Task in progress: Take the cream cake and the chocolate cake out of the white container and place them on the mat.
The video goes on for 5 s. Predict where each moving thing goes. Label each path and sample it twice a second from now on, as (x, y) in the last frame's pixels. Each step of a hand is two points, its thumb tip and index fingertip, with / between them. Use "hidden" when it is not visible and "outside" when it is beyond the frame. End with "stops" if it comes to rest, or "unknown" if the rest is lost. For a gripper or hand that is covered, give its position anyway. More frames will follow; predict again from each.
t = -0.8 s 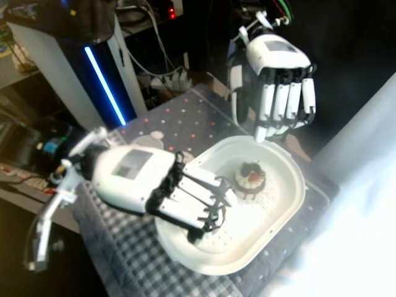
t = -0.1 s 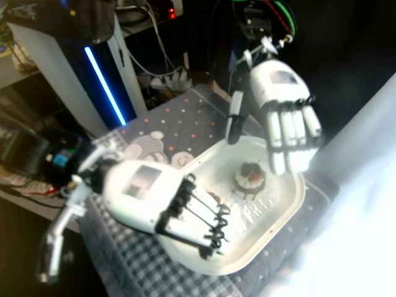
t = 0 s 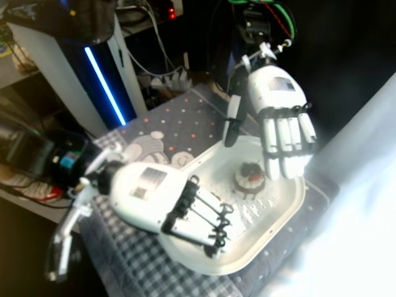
cream cake with fruit topping: (249, 180) (249, 180) (249, 180) (249, 180) (248, 178) (245, 161) (241, 139) (237, 116) (214, 113) (191, 116) (187, 118)
brown chocolate cake with cherry: (210, 210) hidden hidden hidden hidden hidden hidden (175, 152) hidden hidden hidden
left robot hand: (188, 192)/(239, 219) (192, 196)/(244, 221) (196, 199)/(248, 223) (200, 201)/(235, 220) (200, 202)/(226, 217) (192, 183)/(218, 196) (181, 160)/(210, 170) (163, 139)/(193, 148) (140, 141)/(166, 153) (125, 147)/(147, 162) (128, 144)/(150, 161)
right robot hand: (228, 145)/(273, 178) (229, 152)/(270, 190) (231, 159)/(269, 200) (238, 167)/(263, 199) (238, 168)/(257, 194) (234, 151)/(251, 175) (230, 129)/(244, 153) (226, 105)/(239, 128) (205, 103)/(216, 124) (185, 108)/(193, 126) (180, 109)/(192, 131)

